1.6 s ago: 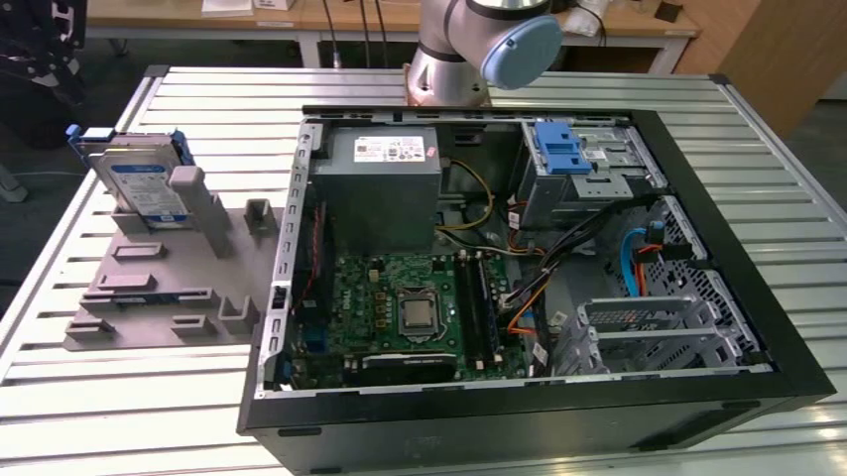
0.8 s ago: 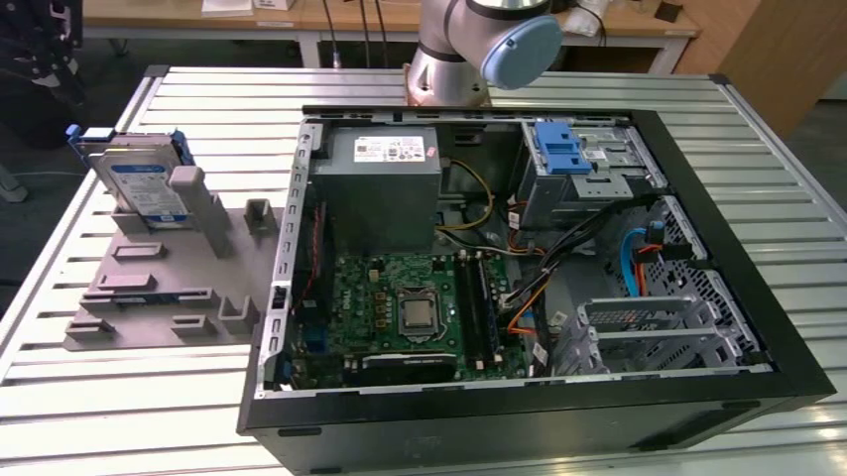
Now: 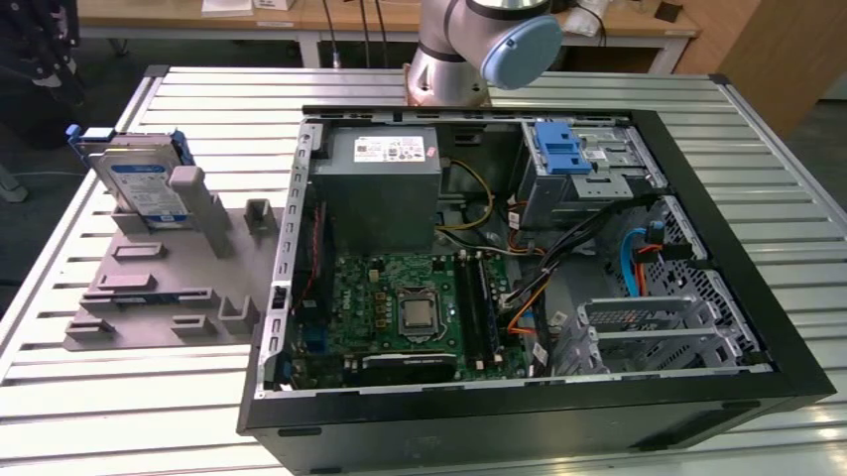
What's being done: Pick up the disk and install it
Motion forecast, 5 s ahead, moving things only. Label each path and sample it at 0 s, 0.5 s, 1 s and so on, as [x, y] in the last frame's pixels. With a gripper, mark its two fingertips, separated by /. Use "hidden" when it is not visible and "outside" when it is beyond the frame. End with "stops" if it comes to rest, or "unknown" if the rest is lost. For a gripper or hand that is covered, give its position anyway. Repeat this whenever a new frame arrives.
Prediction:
gripper: [78, 100]/[77, 100] [77, 101]/[77, 101] [76, 101]/[76, 102] [76, 101]/[76, 102] [80, 97]/[72, 107] [87, 96]/[69, 116] [94, 99]/[71, 125] [96, 103]/[74, 128] [98, 102]/[73, 130] [102, 107]/[76, 137] [104, 112]/[80, 142]

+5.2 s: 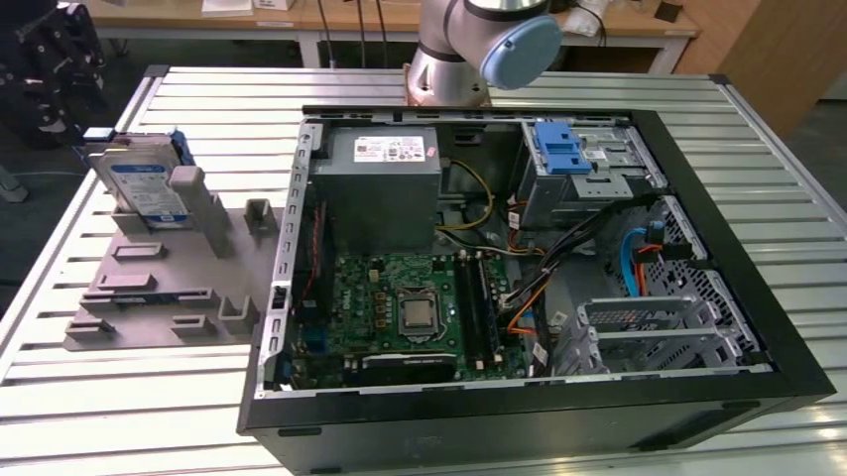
gripper: [104, 112]/[80, 142] [104, 113]/[79, 143] [104, 115]/[81, 145] [108, 118]/[85, 148] [111, 122]/[89, 152] [114, 128]/[92, 157] [117, 134]/[97, 161] [118, 139]/[100, 164] stops

